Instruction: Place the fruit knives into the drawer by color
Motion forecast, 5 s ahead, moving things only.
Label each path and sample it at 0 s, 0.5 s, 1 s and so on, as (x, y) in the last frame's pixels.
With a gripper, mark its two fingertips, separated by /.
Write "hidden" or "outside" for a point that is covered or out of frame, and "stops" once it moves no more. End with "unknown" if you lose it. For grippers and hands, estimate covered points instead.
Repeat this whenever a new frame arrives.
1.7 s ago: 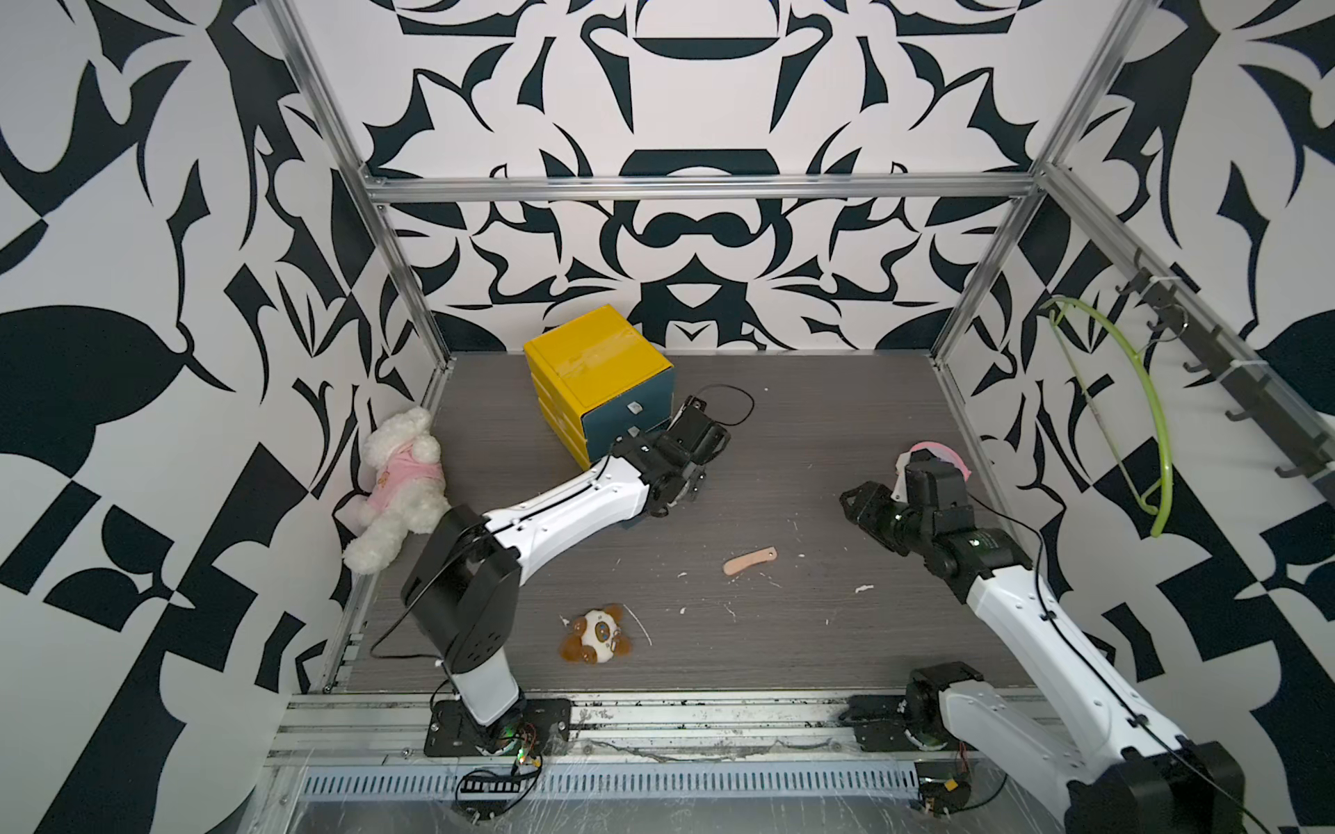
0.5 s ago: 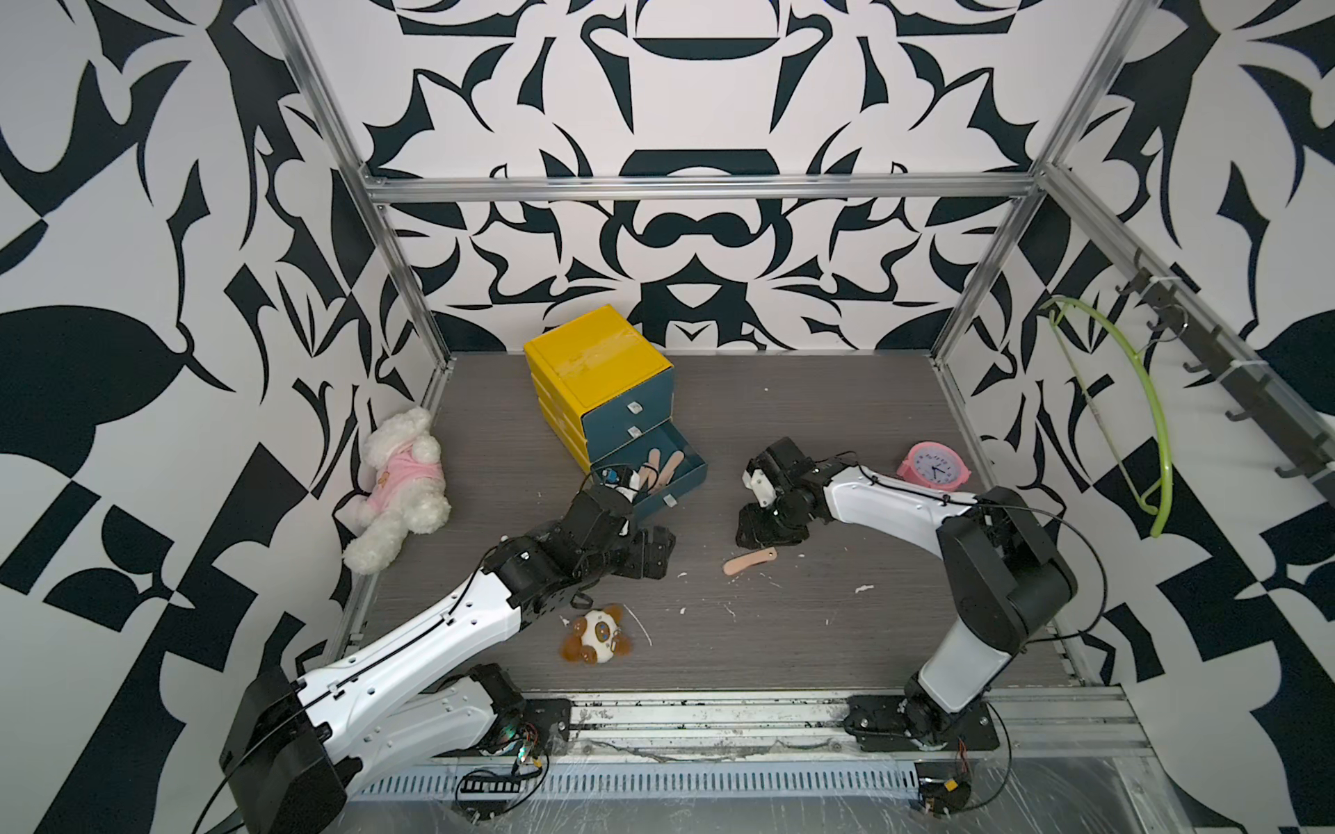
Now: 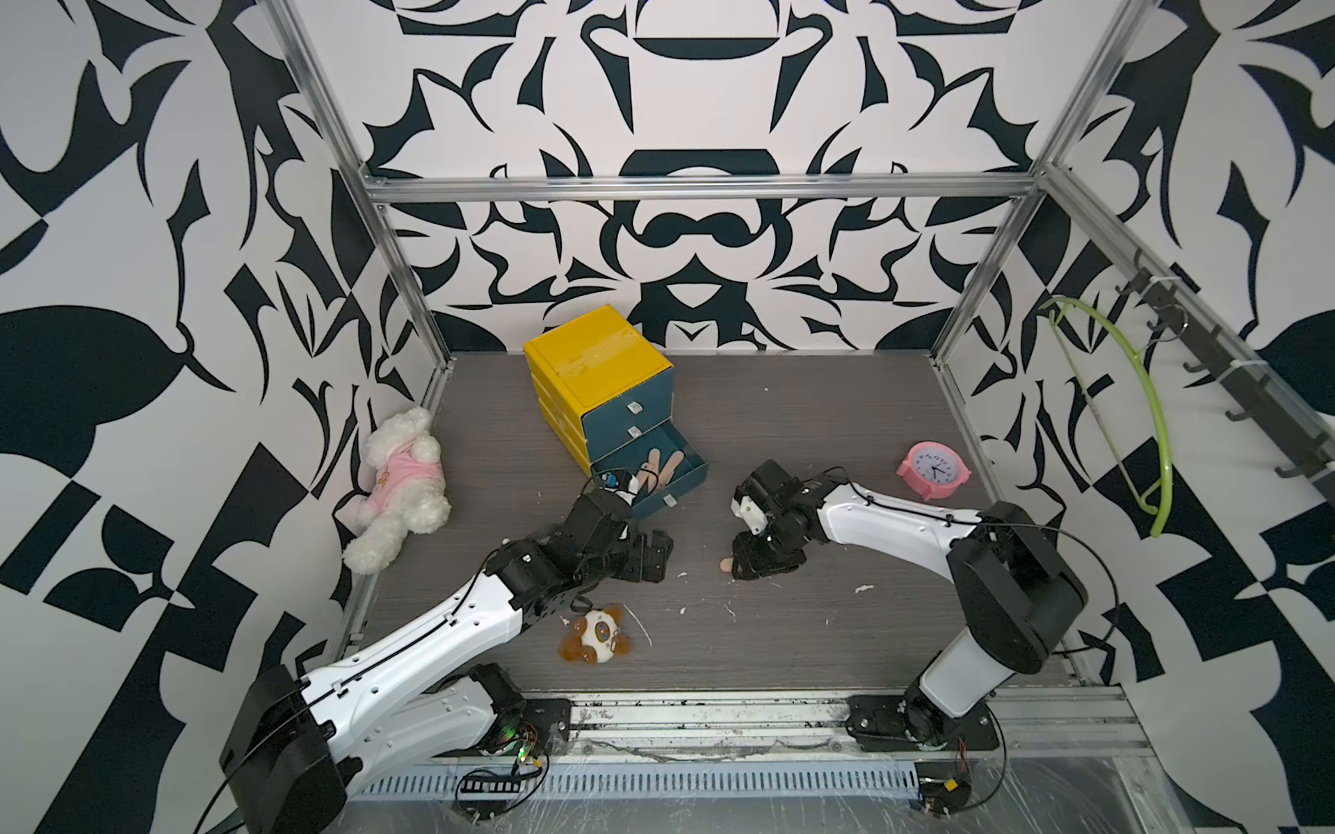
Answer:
pink fruit knife: (749, 561) (749, 563) (749, 565) (747, 570) (736, 557) (685, 513) (640, 479) (634, 484) (632, 486) (632, 486) (626, 474)
robot's left gripper: (618, 535)/(671, 544) (617, 535)/(671, 544) (614, 536)/(668, 545) (612, 537)/(666, 545) (608, 535)/(663, 543) (592, 538)/(648, 542) (584, 543)/(640, 546) (584, 511)/(644, 515) (548, 417)/(609, 406) (541, 403)/(597, 391) (542, 404)/(597, 392)
robot's right gripper: (734, 576)/(757, 571) (733, 560)/(759, 547) (735, 569)/(758, 553) (733, 572)/(747, 561) (728, 557)/(736, 552) (674, 463)/(684, 461) (655, 446)/(670, 452) (656, 430)/(673, 438) (697, 476)/(708, 480) (695, 495)/(706, 500) (666, 482)/(679, 488)

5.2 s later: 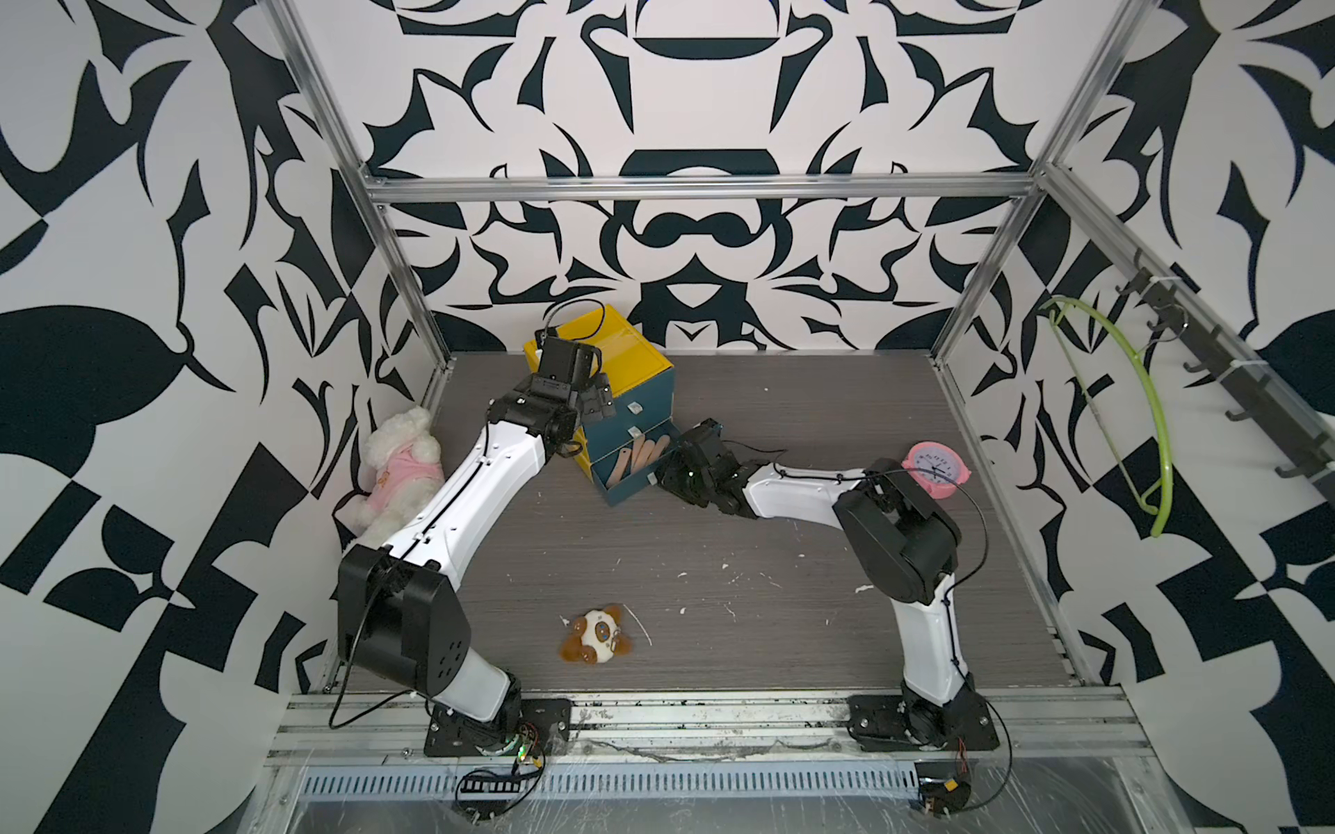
robot's left gripper: (543, 405)/(598, 392) (548, 408)/(602, 393) (549, 407)/(603, 392) (547, 403)/(602, 389) (518, 406)/(579, 391) (523, 465)/(580, 456) (490, 467)/(543, 454) (496, 470)/(548, 463) stops
robot's right gripper: (657, 471)/(670, 479) (640, 451)/(651, 465) (641, 451)/(652, 467) (664, 460)/(677, 477) (698, 457)/(716, 468) (778, 463)/(804, 468) (827, 467)/(855, 475) (844, 460)/(875, 470) (891, 465)/(925, 474) (870, 480)/(901, 485) (854, 479)/(907, 485)

